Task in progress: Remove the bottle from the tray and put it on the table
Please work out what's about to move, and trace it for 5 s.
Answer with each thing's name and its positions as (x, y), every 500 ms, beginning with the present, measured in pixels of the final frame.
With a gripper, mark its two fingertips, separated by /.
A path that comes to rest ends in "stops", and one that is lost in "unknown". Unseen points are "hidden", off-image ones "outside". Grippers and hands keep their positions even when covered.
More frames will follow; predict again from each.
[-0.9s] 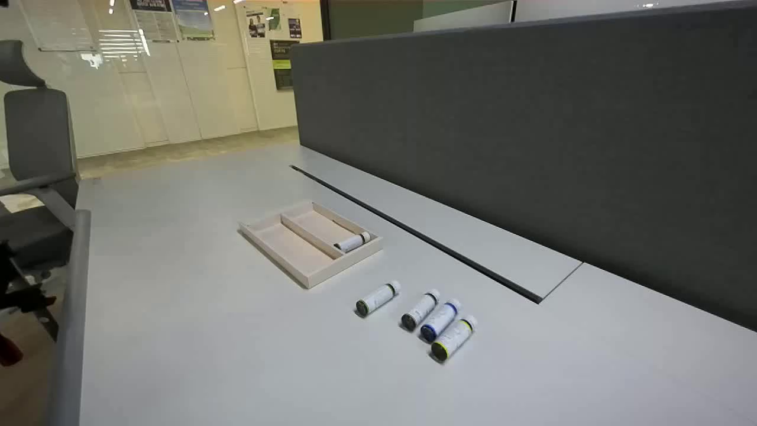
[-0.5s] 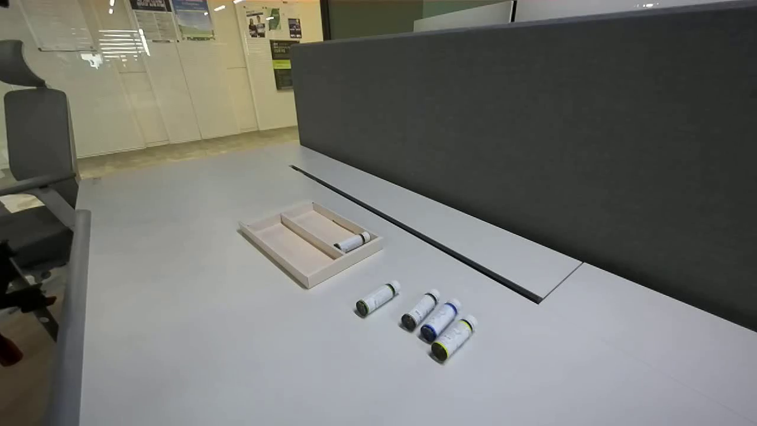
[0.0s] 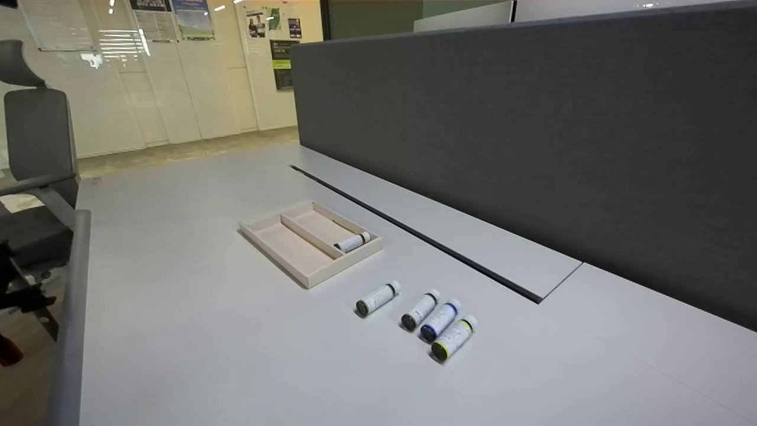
gripper: outside (159, 7)/(135, 25) (277, 40)/(238, 47) (289, 42)/(250, 47) (290, 42)/(252, 47) (329, 96)/(298, 93) (349, 153)/(319, 145) (348, 176)/(319, 167) (343, 198)/(314, 187) (351, 218)/(321, 206) (361, 230)/(331, 218)

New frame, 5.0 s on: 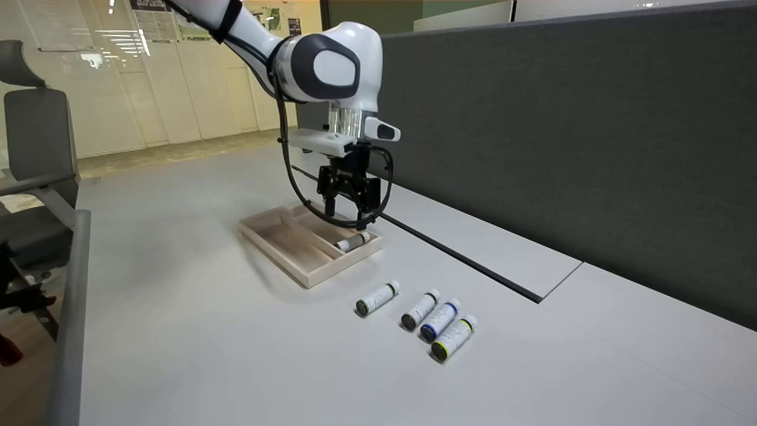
white bottle with brown band: (352, 243) (351, 241) (349, 240) (345, 231) (353, 210) (358, 227) (358, 267) (367, 289) (376, 297) (383, 300) (384, 303)
white bottle with green band: (377, 298) (377, 298) (377, 298) (377, 298) (377, 298) (377, 298) (377, 298) (389, 305) (399, 310) (405, 313) (410, 316)
gripper: (361, 230)/(331, 218) (359, 237)/(329, 225) (352, 244)/(334, 236) (348, 241)/(339, 237) (356, 203)/(347, 200) (363, 232)/(354, 227) (361, 275)/(352, 269) (368, 299)/(359, 292) (381, 308)/(371, 301) (390, 308)/(379, 302) (395, 310)/(379, 300)

